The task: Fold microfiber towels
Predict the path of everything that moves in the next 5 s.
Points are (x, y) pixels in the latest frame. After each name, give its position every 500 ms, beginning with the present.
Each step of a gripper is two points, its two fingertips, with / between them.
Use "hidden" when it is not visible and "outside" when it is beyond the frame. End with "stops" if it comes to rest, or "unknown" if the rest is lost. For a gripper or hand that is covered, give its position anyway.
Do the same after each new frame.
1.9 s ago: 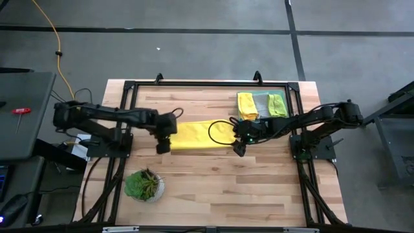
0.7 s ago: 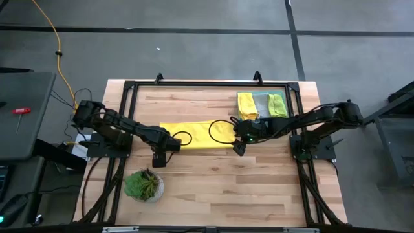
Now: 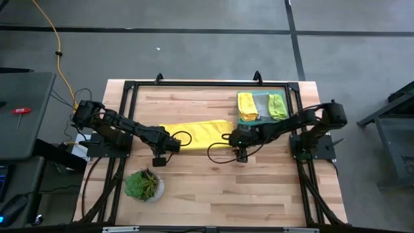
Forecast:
yellow microfiber towel: (197, 135) (198, 138) (198, 144) (199, 141) (201, 137) (202, 137) (203, 136) (206, 135) (207, 135) (208, 135) (217, 142)
robot's left gripper: (161, 149)/(161, 149) (160, 149)/(160, 150) (160, 159)/(160, 159) (164, 144)/(164, 144) (165, 142)/(165, 142) (164, 136)/(164, 137) (161, 127)/(163, 131) (173, 133)/(175, 138) (180, 135)/(182, 140) (178, 137)/(180, 142) (181, 140)/(183, 145)
robot's right gripper: (233, 151)/(233, 142) (234, 146)/(234, 146) (235, 153)/(235, 153) (236, 139)/(236, 139) (238, 135)/(238, 135) (234, 132)/(238, 130) (235, 130)/(241, 126) (241, 142)/(247, 138) (237, 136)/(243, 135) (234, 137)/(240, 137) (248, 150)/(249, 150)

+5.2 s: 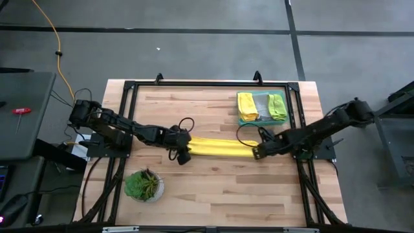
yellow microfiber towel: (223, 147) (232, 147) (230, 147) (226, 147) (221, 147) stops
robot's left gripper: (188, 144)/(190, 149) (190, 134)/(191, 139) (193, 144)/(193, 144) (198, 150)/(198, 150) (200, 149)/(200, 149) (200, 148)/(200, 148) (201, 148)/(201, 148) (201, 148)/(201, 148) (198, 145)/(198, 145) stops
robot's right gripper: (262, 151)/(262, 151) (273, 145)/(273, 145) (255, 146)/(255, 146) (230, 147)/(230, 147) (216, 146)/(216, 146) (210, 147)/(210, 147) (209, 144)/(209, 144) (204, 142)/(207, 142) (227, 142)/(233, 140) (241, 150)/(246, 151) (237, 150)/(242, 151)

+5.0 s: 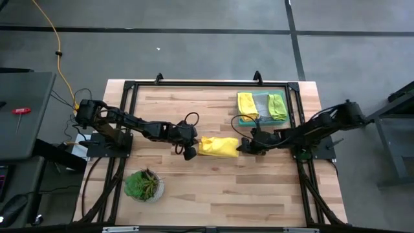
yellow microfiber towel: (219, 146) (213, 146) (230, 140) (246, 134) (257, 129) (264, 131) (271, 135) (266, 126) (260, 115) (247, 104) (204, 103)
robot's left gripper: (198, 143)/(198, 143) (198, 143)/(198, 143) (193, 138)/(193, 138) (183, 107)/(183, 107) (189, 118)/(189, 118) (191, 125)/(191, 125) (190, 120)/(190, 120) (190, 118)/(190, 118) (190, 118)/(190, 118) (190, 122)/(190, 122) (169, 108)/(169, 108)
robot's right gripper: (237, 150)/(242, 151) (224, 149)/(229, 151) (225, 150)/(226, 150) (241, 137)/(241, 137) (268, 115)/(268, 115) (271, 122)/(271, 122) (280, 133)/(280, 133) (278, 118)/(278, 118) (270, 95)/(270, 95) (253, 95)/(253, 95) (214, 100)/(214, 100)

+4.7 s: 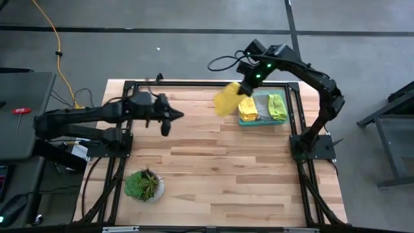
yellow microfiber towel: (229, 98) (188, 106) (168, 126) (177, 129) (187, 133) (192, 134) (195, 135) (195, 134) (201, 128) (217, 122) (219, 131)
robot's left gripper: (185, 116)/(185, 116) (160, 107)/(160, 107) (155, 106)/(155, 106) (159, 115)/(159, 115) (167, 130)/(168, 131) (176, 137)/(176, 144) (181, 134)/(181, 142) (182, 133)/(182, 135) (187, 114)/(187, 114) (212, 109)/(212, 109) (209, 103)/(209, 103)
robot's right gripper: (239, 95)/(239, 95) (197, 102)/(197, 102) (177, 122)/(177, 122) (197, 134)/(197, 134) (202, 135)/(204, 133) (206, 127)/(211, 121) (206, 127)/(211, 121) (206, 127)/(211, 121) (220, 125)/(223, 117) (245, 116)/(251, 110) (248, 122)/(253, 116)

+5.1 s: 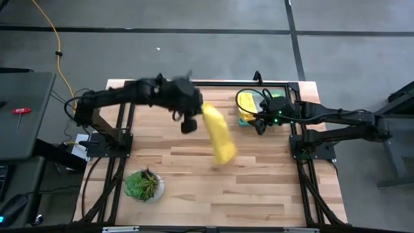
yellow microfiber towel: (219, 134) (203, 151) (203, 143) (203, 135) (203, 131) (203, 131) (201, 134) (203, 142) (210, 152) stops
robot's left gripper: (205, 110)/(205, 110) (194, 127)/(194, 127) (186, 99)/(186, 99) (180, 108)/(180, 108) (181, 107)/(181, 107) (182, 107)/(182, 107) (173, 116)/(173, 116) (165, 148)/(165, 148) (174, 143)/(174, 143) stops
robot's right gripper: (248, 122)/(253, 116) (244, 124)/(248, 119) (238, 132)/(243, 126) (220, 151)/(222, 142) (209, 156)/(206, 147) (212, 154)/(210, 149) (220, 145)/(220, 145) (238, 151)/(238, 151) (240, 151)/(240, 151) (243, 150)/(243, 150) (246, 149)/(250, 146)

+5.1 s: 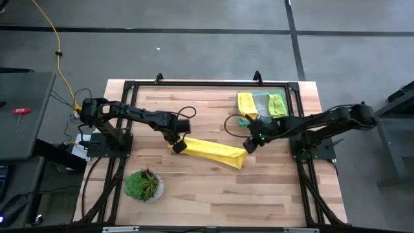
robot's right gripper: (244, 147)/(249, 144) (243, 142)/(245, 139) (241, 154)/(241, 154) (241, 165)/(241, 165) (245, 169)/(246, 167) (245, 160)/(246, 153) (243, 165)/(243, 157) (246, 163)/(246, 155) (246, 162)/(246, 158) stops

